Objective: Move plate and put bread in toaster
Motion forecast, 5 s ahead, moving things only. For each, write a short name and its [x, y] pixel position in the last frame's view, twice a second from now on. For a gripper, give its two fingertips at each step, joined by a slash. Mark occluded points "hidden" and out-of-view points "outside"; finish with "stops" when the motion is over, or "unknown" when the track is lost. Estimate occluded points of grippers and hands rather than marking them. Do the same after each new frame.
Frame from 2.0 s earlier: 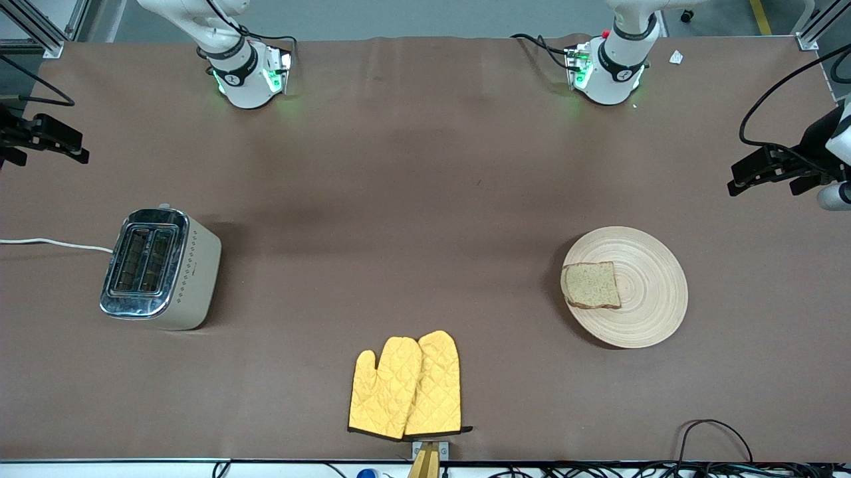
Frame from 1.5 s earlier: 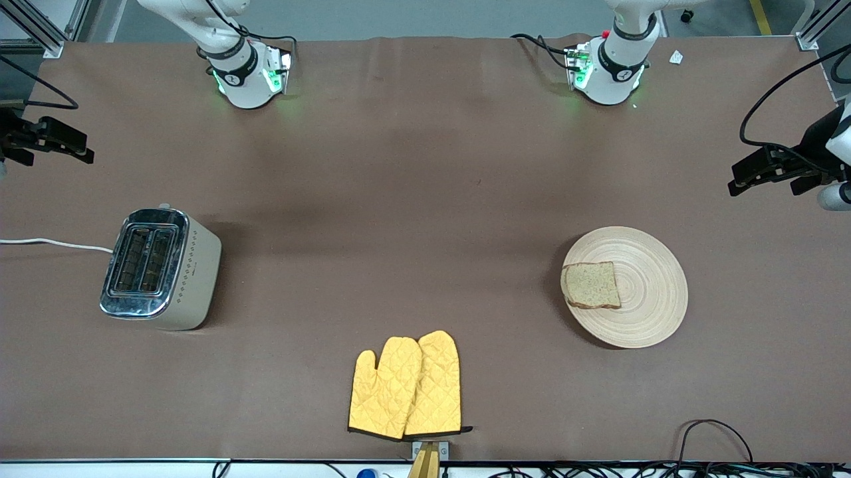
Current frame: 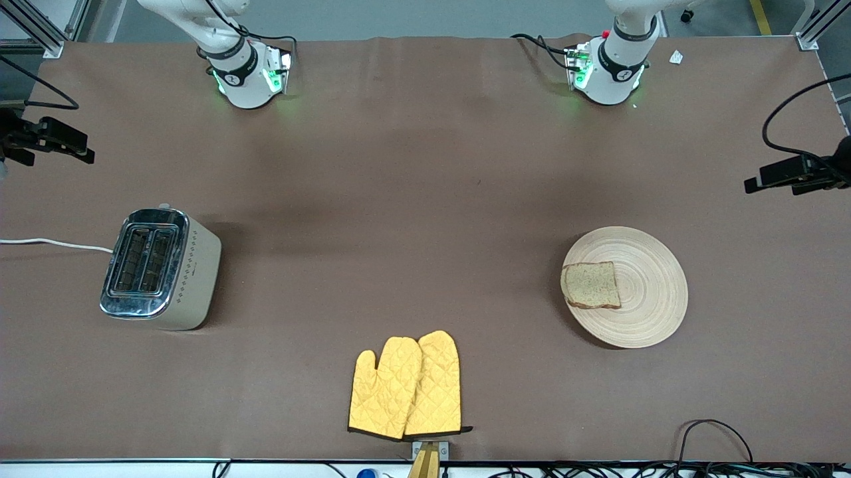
round wooden plate: [624, 287] [624, 287] [624, 287] [624, 287] [624, 287] [624, 287] [624, 287] [621, 290] [615, 294] [570, 302] [505, 298]
slice of bread: [590, 285] [590, 285] [590, 285] [590, 285] [590, 285] [590, 285] [590, 285] [587, 289] [581, 294] [533, 304] [467, 296]
robot's left gripper: [747, 188]/[790, 190] [739, 212]/[765, 216] [703, 254]/[720, 254] [686, 267]/[700, 265] [682, 276]/[696, 273] [677, 283]/[689, 280] [668, 285]/[676, 282] [668, 286]/[670, 286] [664, 289]/[665, 288] [622, 296]/[623, 297] [561, 297]/[563, 299]

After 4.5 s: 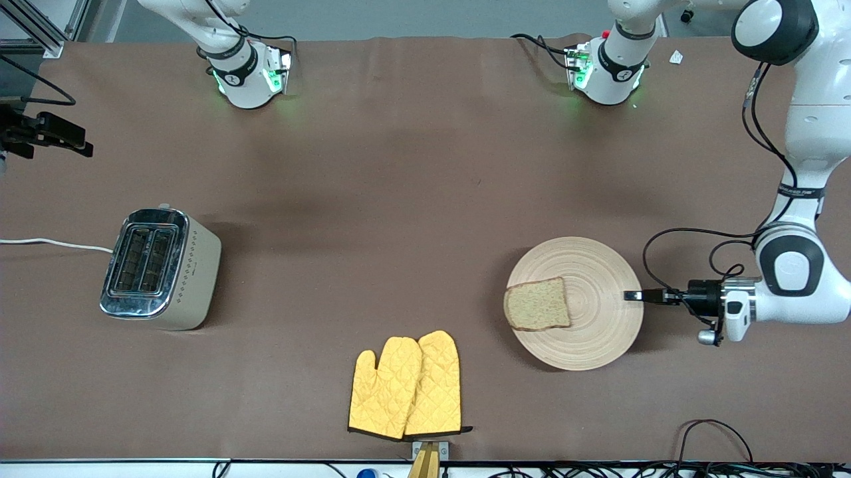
round wooden plate: [574, 303] [509, 298] [442, 292] [379, 286] [376, 288] [375, 284] stops
slice of bread: [537, 304] [471, 296] [406, 290] [344, 286] [341, 289] [341, 285] stops
robot's left gripper: [625, 296]/[626, 296] [566, 298]/[567, 299] [482, 292]/[484, 294] [426, 278]/[428, 279] [421, 281]/[424, 281] [420, 273]/[422, 274] [418, 273]/[431, 277] [474, 285]/[493, 292] [557, 300]/[585, 310] [611, 305]/[648, 318] [654, 284]/[699, 299]
robot's right gripper: [35, 153]/[90, 152] [35, 152]/[90, 151] [34, 152]/[89, 151] [31, 152]/[85, 151] [26, 153]/[81, 153] [29, 159]/[84, 158] [115, 207]/[159, 204] [229, 258]/[268, 258] [275, 273]/[310, 273] [296, 274]/[326, 273] [302, 280]/[324, 279]

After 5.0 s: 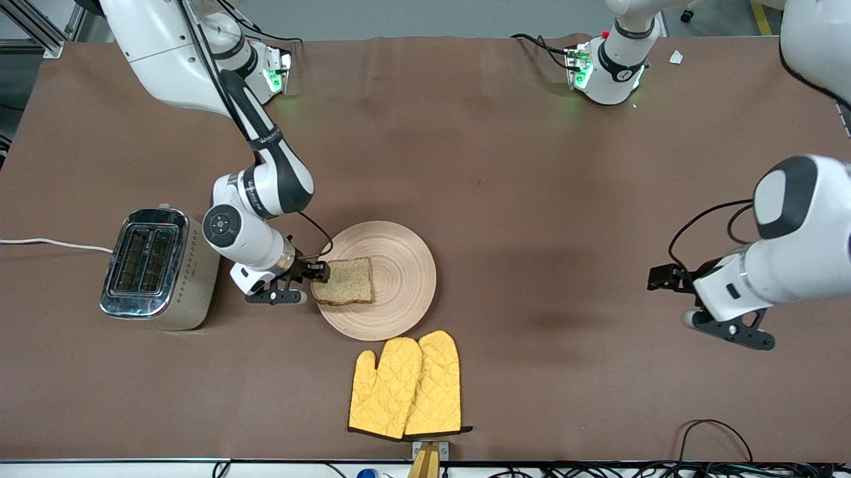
slice of bread: [342, 281] [342, 281] [342, 281] [347, 281] [336, 279] [266, 266] [186, 261] [120, 249] [93, 258] [109, 277] [133, 277]
robot's left gripper: [651, 285]/[695, 300] [679, 264]/[730, 279] [701, 235]/[758, 249] [727, 216]/[787, 225] [741, 201]/[804, 205] [743, 201]/[806, 203] [749, 200]/[812, 201] stops
robot's right gripper: [301, 279]/[324, 279] [308, 281]/[322, 281] [310, 281]/[321, 281] [318, 279]/[326, 279] [313, 276]/[316, 276] [227, 259]/[231, 260] [159, 261]/[162, 261] [76, 240]/[80, 240] [62, 249]/[67, 249] [81, 269]/[86, 269] [108, 264]/[112, 265]

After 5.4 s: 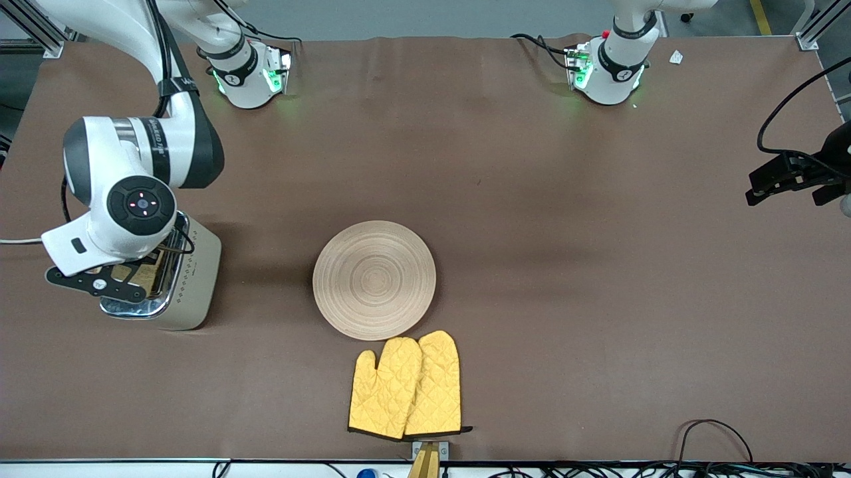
robot's right gripper: [106, 254]/[110, 255] [104, 247]/[108, 248] [119, 243]/[123, 244] [128, 246]/[132, 247] [131, 254]/[135, 255] [132, 260]/[136, 261] [138, 259]/[144, 261] [128, 255]/[163, 266] [139, 244]/[182, 264] [91, 222]/[139, 239] [47, 179]/[100, 190]

